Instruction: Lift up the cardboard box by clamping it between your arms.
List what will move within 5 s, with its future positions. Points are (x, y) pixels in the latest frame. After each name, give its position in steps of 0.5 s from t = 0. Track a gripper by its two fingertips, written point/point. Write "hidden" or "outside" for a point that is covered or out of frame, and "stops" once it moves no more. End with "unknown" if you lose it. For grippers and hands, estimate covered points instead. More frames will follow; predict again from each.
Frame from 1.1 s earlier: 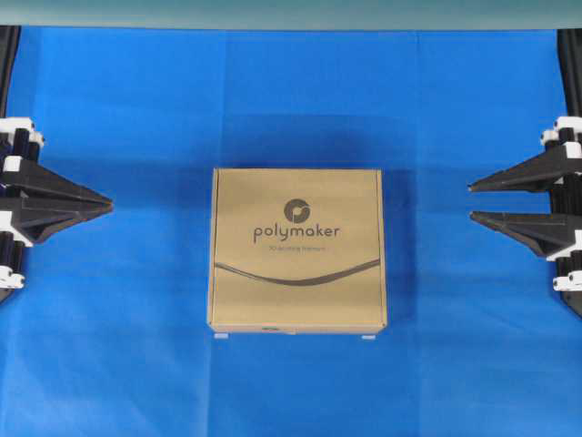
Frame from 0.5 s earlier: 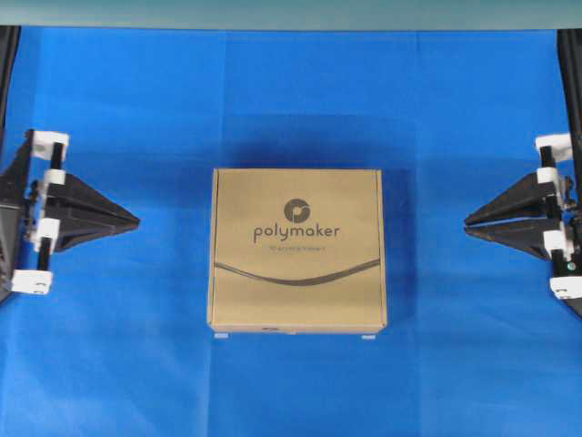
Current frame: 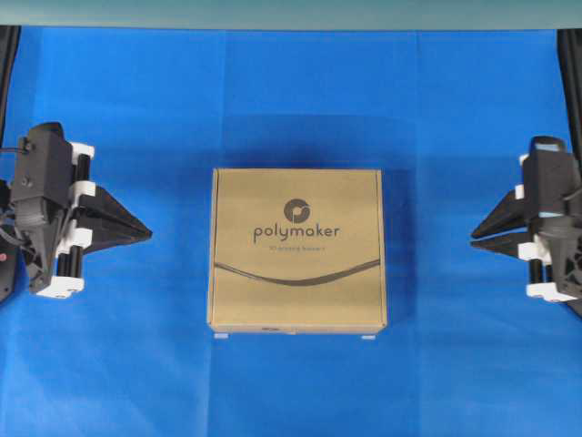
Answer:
brown cardboard box: (297, 250) (297, 250) (297, 250) (297, 250) (297, 250) (297, 250) (296, 248) (297, 232) (300, 208) (304, 183) (305, 184)
left gripper: (152, 233)/(151, 237) (153, 224)/(153, 259) (162, 226)/(165, 276) (175, 226)/(179, 277) (199, 218)/(204, 269) (212, 218)/(211, 269) (209, 213)/(208, 266) (201, 187)/(199, 248) (191, 161)/(187, 223) (180, 135)/(175, 197) (184, 135)/(179, 197)
right gripper: (471, 236)/(470, 244) (471, 203)/(467, 251) (466, 207)/(462, 255) (434, 212)/(431, 261) (398, 215)/(397, 265) (382, 217)/(383, 267) (383, 212)/(384, 265) (395, 192)/(397, 250) (413, 164)/(416, 224) (431, 137)/(435, 199) (431, 137)/(435, 199)

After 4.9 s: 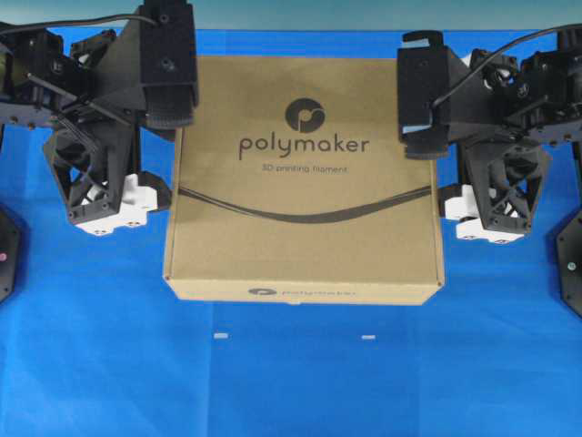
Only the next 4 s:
brown cardboard box: (304, 181) (311, 193) (307, 215) (301, 233) (296, 244) (296, 251) stops
left gripper: (181, 133)/(176, 195) (198, 143)/(192, 208) (210, 170)/(205, 230) (214, 194)/(211, 247) (212, 206)/(209, 258) (213, 215)/(210, 265) (214, 213)/(211, 263) (191, 214)/(192, 263) (164, 213)/(167, 261)
right gripper: (432, 135)/(436, 197) (427, 148)/(431, 209) (408, 176)/(411, 233) (394, 196)/(396, 249) (382, 209)/(384, 260) (381, 219)/(382, 269) (385, 224)/(385, 275) (404, 223)/(402, 272) (427, 218)/(423, 266)

